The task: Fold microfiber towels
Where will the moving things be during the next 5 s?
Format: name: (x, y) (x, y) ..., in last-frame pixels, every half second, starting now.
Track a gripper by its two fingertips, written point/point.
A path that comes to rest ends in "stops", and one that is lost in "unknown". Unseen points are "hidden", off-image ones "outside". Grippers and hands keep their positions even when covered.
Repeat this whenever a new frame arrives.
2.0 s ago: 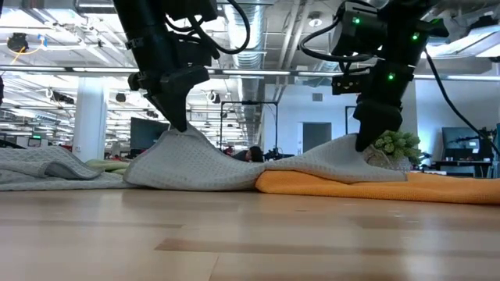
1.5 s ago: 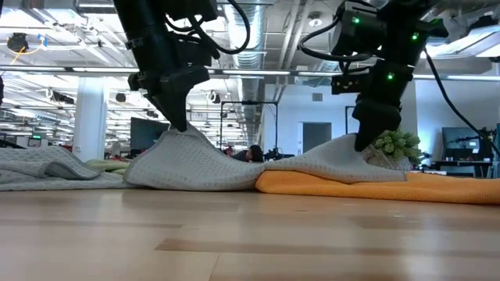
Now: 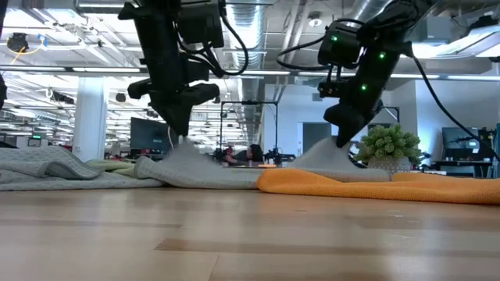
gray microfiber towel: (258, 173) (258, 178) (258, 178) (259, 177) (262, 173) (271, 168) (301, 162) (334, 159) (336, 160) (339, 163) (346, 173)
robot's left gripper: (181, 134)/(185, 135) (180, 137)/(187, 140) (168, 162)/(167, 165) (162, 175)/(158, 181) (161, 175)/(161, 175) (232, 111)/(232, 111) (291, 108)/(291, 108) (356, 119)/(356, 119) (355, 121)/(356, 124) (354, 113)/(356, 120) (324, 82)/(326, 86)
robot's right gripper: (339, 146)/(341, 144) (330, 143)/(337, 138) (321, 103)/(325, 105) (322, 95)/(324, 98) (322, 95)/(324, 98) (337, 84)/(337, 88) (355, 66)/(352, 71) (367, 63)/(363, 68) (370, 63)/(365, 68) (371, 64)/(366, 69) (371, 68)/(367, 73)

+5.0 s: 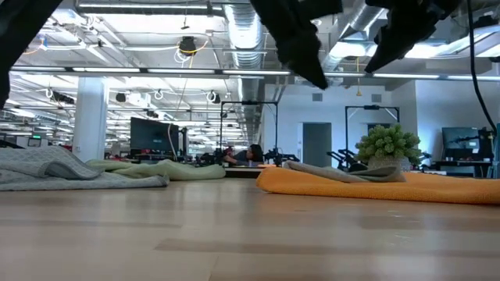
gray microfiber towel: (346, 173) (346, 173) (346, 173) (346, 173) (348, 171) (356, 170) (358, 174) (358, 176) (358, 176) (358, 176) (354, 172)
robot's left gripper: (324, 82)/(326, 86) (279, 32)/(281, 30) (265, 34)/(266, 33) (265, 34)/(266, 33) (265, 34)/(266, 33) (265, 34)/(266, 33) (264, 39)/(265, 38) (283, 99)/(281, 101) (285, 143)/(280, 152) (286, 162)/(281, 174) (297, 166)/(294, 177)
robot's right gripper: (371, 68)/(367, 73) (335, 140)/(334, 139) (318, 171)/(320, 169) (320, 178)/(323, 174) (331, 175)/(334, 169) (347, 152)/(351, 146) (357, 143)/(361, 137) (365, 99)/(366, 98) (368, 93)/(368, 93) stops

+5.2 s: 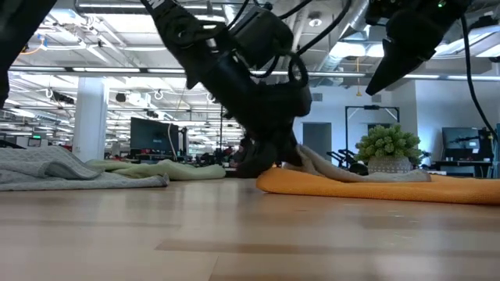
gray microfiber towel: (352, 171) (344, 160) (347, 157) (349, 153) (352, 148) (373, 134) (414, 119) (443, 128) (473, 137) (487, 141) hidden
robot's left gripper: (303, 161)/(302, 163) (318, 138)/(318, 138) (324, 133)/(324, 133) (329, 115)/(329, 115) (320, 119)/(320, 119) (324, 117)/(324, 117) (366, 74)/(366, 74) (416, 51)/(416, 51) outside outside outside
robot's right gripper: (368, 93)/(369, 93) (387, 125)/(383, 123) (364, 144)/(357, 137) (359, 169)/(354, 158) (360, 168)/(357, 161) (384, 127)/(383, 127) (446, 104)/(444, 104) outside outside outside outside

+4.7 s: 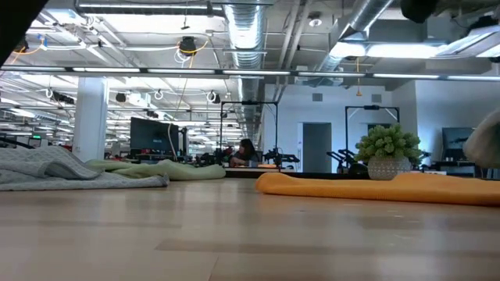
teal bin: hidden hidden hidden hidden hidden hidden hidden (491, 166) (481, 168) stops

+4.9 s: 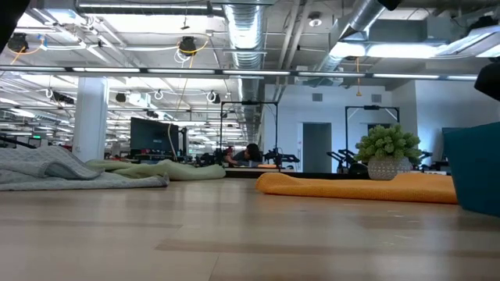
teal bin: (478, 168) (477, 168) (475, 168) (473, 168) (470, 168) (469, 168) (465, 168) (463, 168) (464, 168) (464, 168) (473, 167)
robot's left gripper: outside outside outside outside outside outside outside outside outside outside (382, 2)/outside
robot's right gripper: outside outside outside outside/(497, 169) outside outside outside/(481, 179) outside/(493, 150) (466, 91)/(436, 85) (465, 148)/(441, 137) outside/(491, 155)

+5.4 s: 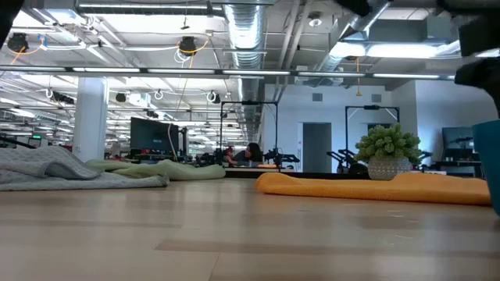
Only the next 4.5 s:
orange microfiber towel: (381, 188) (381, 188) (381, 188) (381, 188) (381, 188) (381, 188) (381, 188) (385, 186) (390, 184) (392, 183)
robot's left gripper: (364, 16)/(388, 3) (264, 93)/(273, 96) (246, 100)/(248, 104) (219, 66)/(220, 68) (250, 112)/(253, 107) (258, 160)/(261, 156) (255, 183)/(259, 180) (277, 193)/(280, 188) (280, 189)/(281, 188) (319, 89)/(319, 89)
robot's right gripper: outside outside/(484, 92) outside/(471, 83) (490, 83)/(455, 89) (474, 87)/(444, 91) (467, 86)/(439, 90) (466, 85)/(438, 89) (465, 85)/(438, 89) (465, 85)/(438, 89) (447, 83)/(424, 84)

